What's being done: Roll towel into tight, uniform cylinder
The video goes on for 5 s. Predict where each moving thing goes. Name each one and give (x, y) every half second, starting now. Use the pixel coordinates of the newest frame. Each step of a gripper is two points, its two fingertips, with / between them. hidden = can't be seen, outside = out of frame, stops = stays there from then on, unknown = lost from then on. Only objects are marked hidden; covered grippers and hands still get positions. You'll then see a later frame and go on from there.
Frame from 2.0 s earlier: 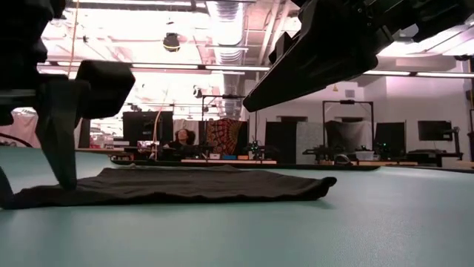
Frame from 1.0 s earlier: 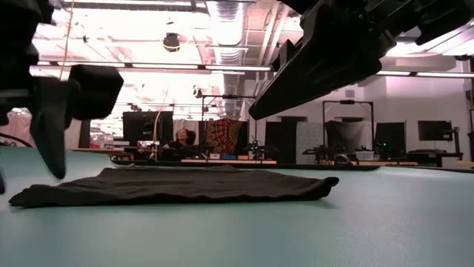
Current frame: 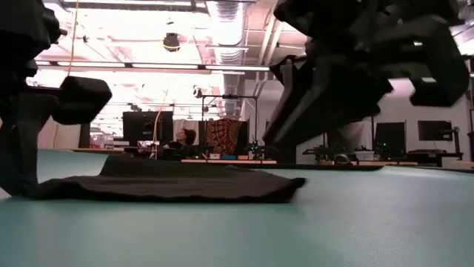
black towel: (163, 182) (159, 181) (159, 181) (162, 181) (154, 176) (143, 170) (132, 164) (126, 173) (124, 174) (126, 179) (126, 180)
robot's left gripper: (26, 185)/(26, 185) (35, 176)/(35, 176) (36, 175)/(36, 175) (36, 174)/(36, 174) outside (14, 95)/(14, 95) (43, 125)/(43, 125) (41, 148)/(41, 148) (53, 145)/(50, 144) (37, 149)/(22, 147) (72, 106)/(72, 106)
robot's right gripper: (271, 142)/(258, 136) (297, 164)/(258, 141) (265, 196)/(234, 164) (260, 190)/(257, 187) (245, 137)/(243, 136) (246, 140)/(245, 140) (248, 152)/(247, 152) (249, 161)/(249, 161) (260, 185)/(260, 184) (259, 192)/(259, 191) (260, 193)/(260, 192)

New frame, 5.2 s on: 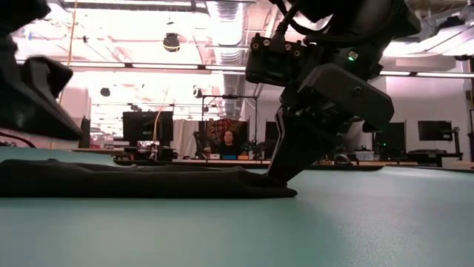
black towel: (126, 181) (126, 182) (131, 182) (133, 182) (133, 182) (133, 172) (130, 167) (123, 172) (117, 173) (110, 173) (107, 173)
robot's left gripper: (80, 128)/(80, 128) (77, 182)/(77, 182) (66, 193)/(66, 193) (65, 194)/(65, 194) (63, 195)/(63, 195) (15, 215)/(15, 215) (10, 220)/(10, 220) (3, 223)/(3, 223) outside outside outside
robot's right gripper: (260, 193)/(260, 192) (260, 193)/(260, 191) (259, 118)/(248, 113) (252, 188)/(235, 164) (267, 236)/(255, 214) (264, 169)/(264, 169) (251, 152)/(250, 153) (236, 150)/(236, 151) (237, 191)/(237, 191) (236, 191)/(236, 192) (233, 190)/(233, 190)

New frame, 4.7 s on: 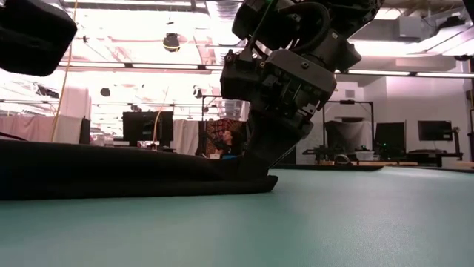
black towel: (107, 173) (107, 173) (107, 173) (107, 173) (107, 171) (115, 177) (120, 178) stops
robot's left gripper: outside outside outside outside (50, 132)/(50, 132) (49, 169)/(49, 169) (42, 188)/(42, 188) stops
robot's right gripper: (234, 190)/(234, 190) (233, 189)/(233, 190) (231, 189)/(231, 189) (229, 187)/(229, 188) (230, 188)/(230, 188) (230, 188)/(230, 188) (234, 162)/(232, 164) (263, 140)/(246, 134) (253, 131)/(229, 117) (238, 175)/(219, 154) (248, 205)/(238, 190)

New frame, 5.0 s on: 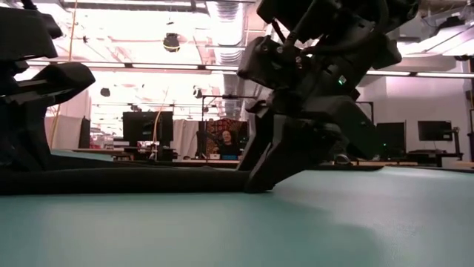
black towel: (122, 179) (120, 179) (119, 179) (123, 174) (126, 171) (129, 171) (136, 170) (142, 162) (139, 159) (137, 165) (134, 165)
robot's left gripper: (43, 189)/(43, 189) (54, 129)/(54, 129) (86, 142)/(86, 142) (61, 168)/(61, 168) (34, 182)/(34, 182) (72, 123)/(72, 123) (90, 165)/(90, 165) (78, 198)/(78, 198) (63, 205)/(63, 205) (26, 185)/(26, 185) (77, 130)/(77, 130)
robot's right gripper: (248, 205)/(238, 190) (243, 193)/(242, 191) (241, 166)/(240, 165) (229, 143)/(229, 143) (235, 150)/(235, 150) (232, 151)/(233, 151) (232, 151)/(232, 152) (227, 154)/(228, 154) (218, 149)/(218, 149) (232, 164)/(232, 164) (233, 169)/(233, 170)

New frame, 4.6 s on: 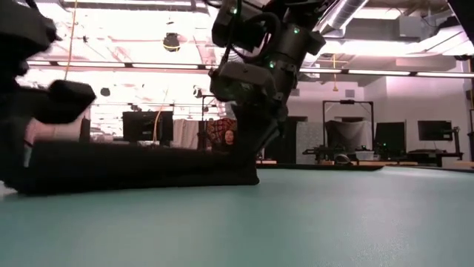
black towel: (137, 166) (133, 164) (129, 162) (121, 163) (102, 174) (95, 175) (89, 175) (87, 174) (87, 175) (87, 175) (92, 167)
robot's left gripper: (11, 175)/(11, 175) (88, 140)/(88, 140) (100, 190)/(100, 190) (100, 191)/(100, 191) (91, 187)/(91, 187) (97, 71)/(97, 71) outside outside outside outside (15, 96)/(15, 96)
robot's right gripper: (229, 165)/(230, 166) (229, 162)/(230, 162) (226, 137)/(226, 138) (224, 140)/(224, 141) (223, 184)/(223, 185) (220, 185)/(220, 186) (208, 186)/(209, 186) (207, 187)/(208, 187) (205, 186)/(206, 187) stops

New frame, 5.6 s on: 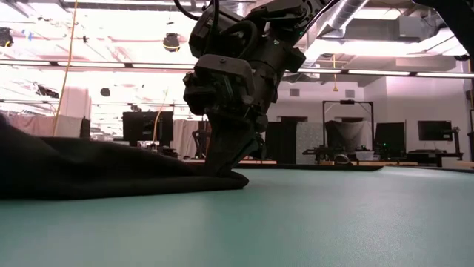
black towel: (89, 169) (89, 177) (83, 171) (83, 171) (86, 173) (88, 175) (90, 181) (95, 179) (102, 174) (101, 172) (94, 178)
robot's left gripper: outside outside outside outside (27, 80)/(27, 80) (23, 138)/(23, 138) (24, 181)/(24, 181) (18, 191)/(18, 191) (6, 199)/(6, 199) (0, 196)/(0, 196) outside
robot's right gripper: (205, 186)/(205, 187) (205, 186)/(206, 187) (205, 186)/(206, 187) (207, 187)/(208, 188) (205, 186)/(206, 187) (204, 186)/(205, 186) (200, 183)/(202, 185) (206, 175)/(208, 178) (227, 108)/(213, 115) (194, 108)/(177, 106) (188, 163)/(178, 160)

